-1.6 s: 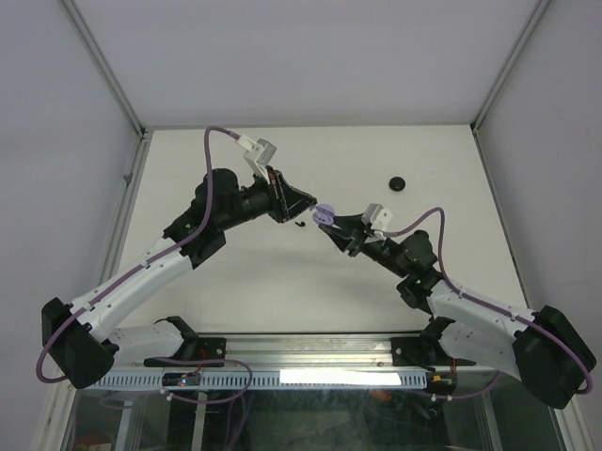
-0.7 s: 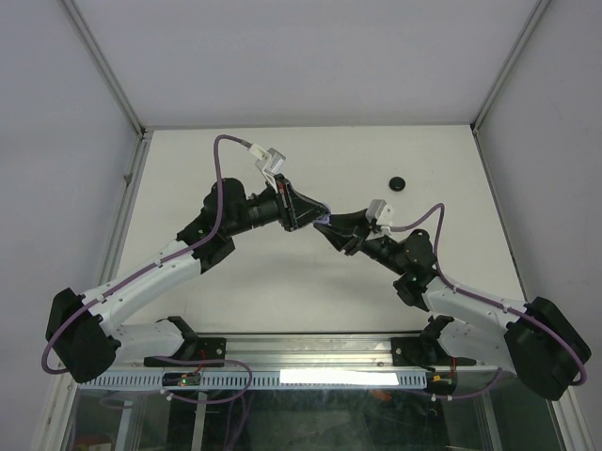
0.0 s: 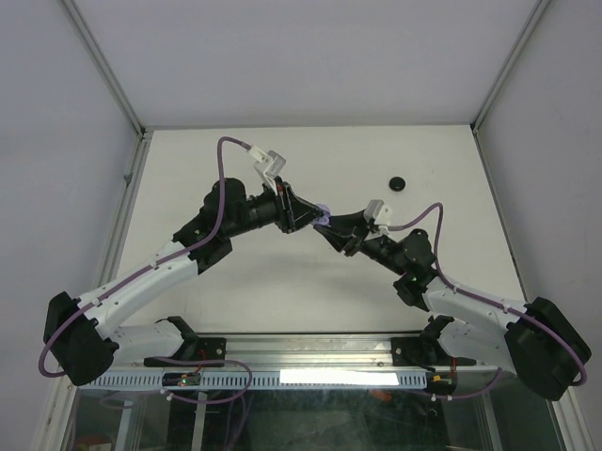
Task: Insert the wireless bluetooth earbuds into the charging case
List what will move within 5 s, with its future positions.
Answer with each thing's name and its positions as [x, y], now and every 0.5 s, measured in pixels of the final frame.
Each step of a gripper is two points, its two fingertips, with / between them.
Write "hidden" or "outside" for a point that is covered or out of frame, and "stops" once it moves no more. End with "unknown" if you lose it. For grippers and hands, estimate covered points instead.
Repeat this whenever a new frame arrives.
robot's left gripper: [320, 209]/[324, 212] [318, 210]/[325, 215] [319, 215]/[326, 221] [313, 214]/[319, 219] [306, 210]/[316, 215] [310, 204]/[321, 209] [309, 210]/[319, 214] stops

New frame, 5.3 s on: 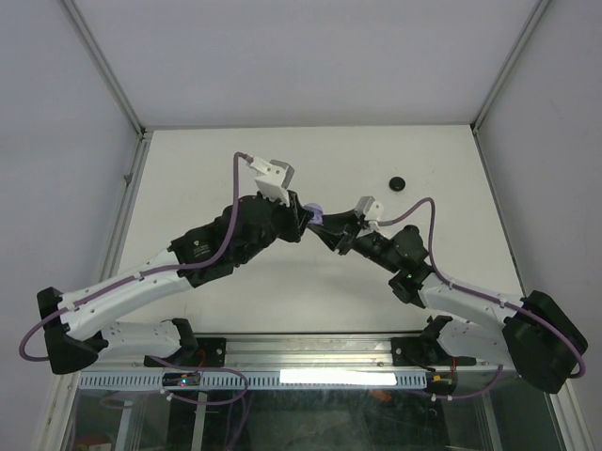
robot's left gripper: [307, 210]/[312, 211] [319, 209]/[323, 211] [322, 210]/[326, 212] [315, 210]/[319, 212] [317, 209]/[321, 211] [318, 211]/[321, 213] [313, 212]/[317, 214] [313, 212]/[318, 214] [308, 213]/[314, 215] [310, 215]/[317, 218] [311, 215]/[319, 220]

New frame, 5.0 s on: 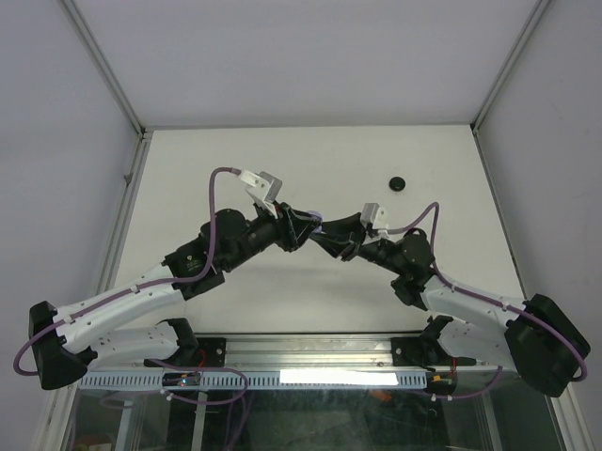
purple charging case: [313, 222] [311, 224] [310, 225] [308, 226] [308, 228] [309, 229] [311, 232] [353, 234] [366, 243] stops
robot's left gripper: [311, 215]/[320, 221] [313, 218]/[324, 226] [309, 216]/[323, 226] [288, 202]/[306, 212] [295, 204]/[311, 216] [311, 220]/[318, 231] [297, 206]/[309, 220] [229, 182]/[265, 189] [207, 191]/[245, 195] [198, 189]/[236, 190] [196, 188]/[233, 189]
robot's right gripper: [307, 232]/[309, 225] [304, 234]/[307, 227] [304, 234]/[307, 227] [304, 236]/[307, 229] [304, 236]/[306, 229] [303, 236]/[305, 229] [309, 238]/[311, 232] [350, 238]/[355, 238] [362, 244]/[367, 246] [362, 236]/[378, 241] [381, 196]/[405, 201]

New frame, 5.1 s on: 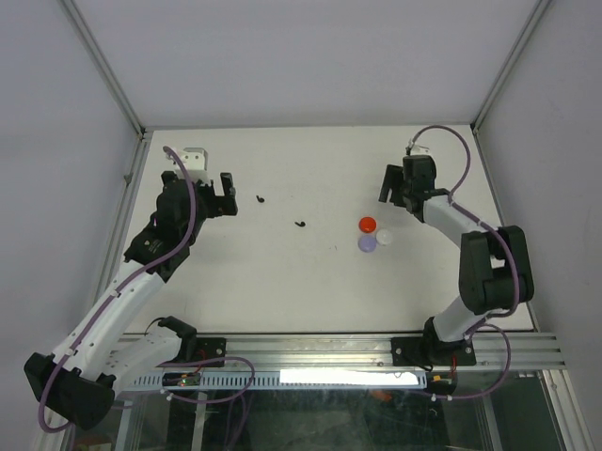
black charging case: hidden hidden hidden hidden hidden [313, 228] [309, 228] [307, 229] [299, 222] stops
robot's left gripper: [196, 188]/[233, 189] [194, 189]/[231, 189] [195, 190]/[232, 190] [207, 191]/[242, 193] [247, 195]/[272, 199] [289, 213]/[303, 215] [302, 224]/[310, 225] [305, 226]/[308, 227] [297, 218]/[300, 222] stops
robot's right gripper: [385, 194]/[409, 198] [388, 180]/[409, 189] [393, 180]/[406, 189] [381, 196]/[394, 201] [334, 199]/[349, 195] [306, 234]/[317, 221] [300, 234]/[311, 219] [299, 237]/[311, 220] [320, 220]/[335, 201] [317, 210]/[333, 191] [305, 256]/[308, 231]

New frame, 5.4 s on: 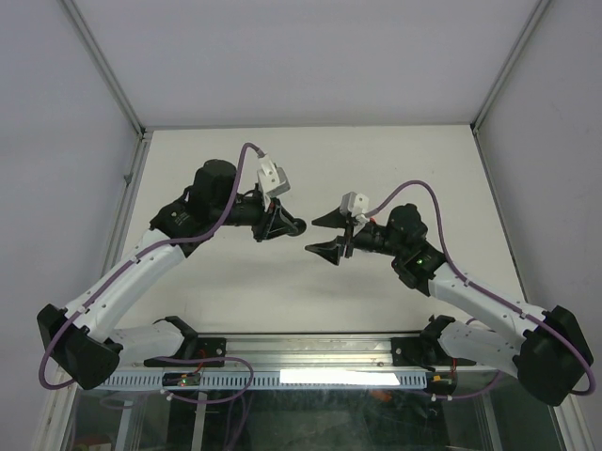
black charging case: [297, 226] [298, 232] [299, 237] [299, 238] [299, 241] [305, 238] [319, 228] [337, 219] [345, 214] stops
robot's left gripper: [296, 223]/[297, 228] [299, 228]/[300, 234] [301, 232]/[301, 238] [300, 233]/[301, 239] [298, 219]/[302, 232] [294, 210]/[302, 230] [284, 197]/[300, 210] [291, 211]/[305, 217] [302, 214]/[311, 218] [302, 222]/[309, 226] [301, 223]/[304, 225]
robot's right gripper: [305, 246]/[311, 223] [301, 247]/[303, 228] [299, 245]/[300, 235] [299, 244]/[299, 237] [300, 249]/[300, 242] [303, 252]/[303, 245] [323, 234]/[327, 229] [341, 223]/[346, 219] stops

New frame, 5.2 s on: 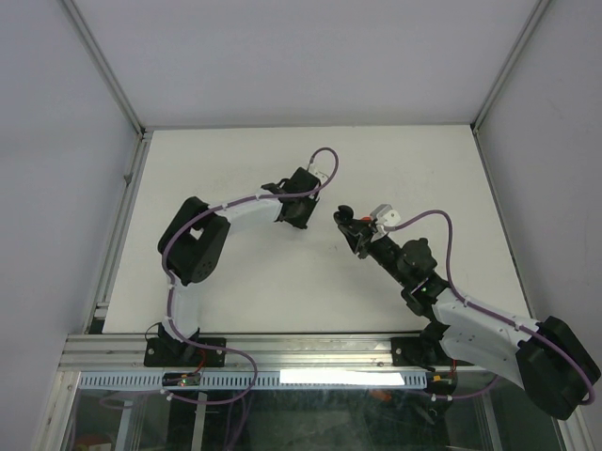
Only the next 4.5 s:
black charging case: [343, 215] [337, 216] [328, 214] [320, 210] stops
black earbud: hidden hidden hidden [302, 201] [312, 210] hidden hidden hidden [316, 211] [320, 211]
robot's left gripper: [301, 223]/[304, 224] [290, 201]/[294, 203] [288, 186]/[291, 186] [303, 194]/[305, 194] [313, 204]/[315, 205] [315, 203]/[316, 203] [314, 205]/[316, 206] [309, 206]/[312, 206] [303, 205]/[310, 206] [270, 198]/[285, 198]
robot's right gripper: [340, 224]/[345, 220] [334, 225]/[339, 221] [325, 224]/[330, 219] [316, 219]/[320, 213] [314, 218]/[318, 212] [313, 218]/[317, 212] [313, 218]/[317, 212] [314, 218]/[318, 212] [314, 218]/[317, 212] [322, 217]/[326, 212]

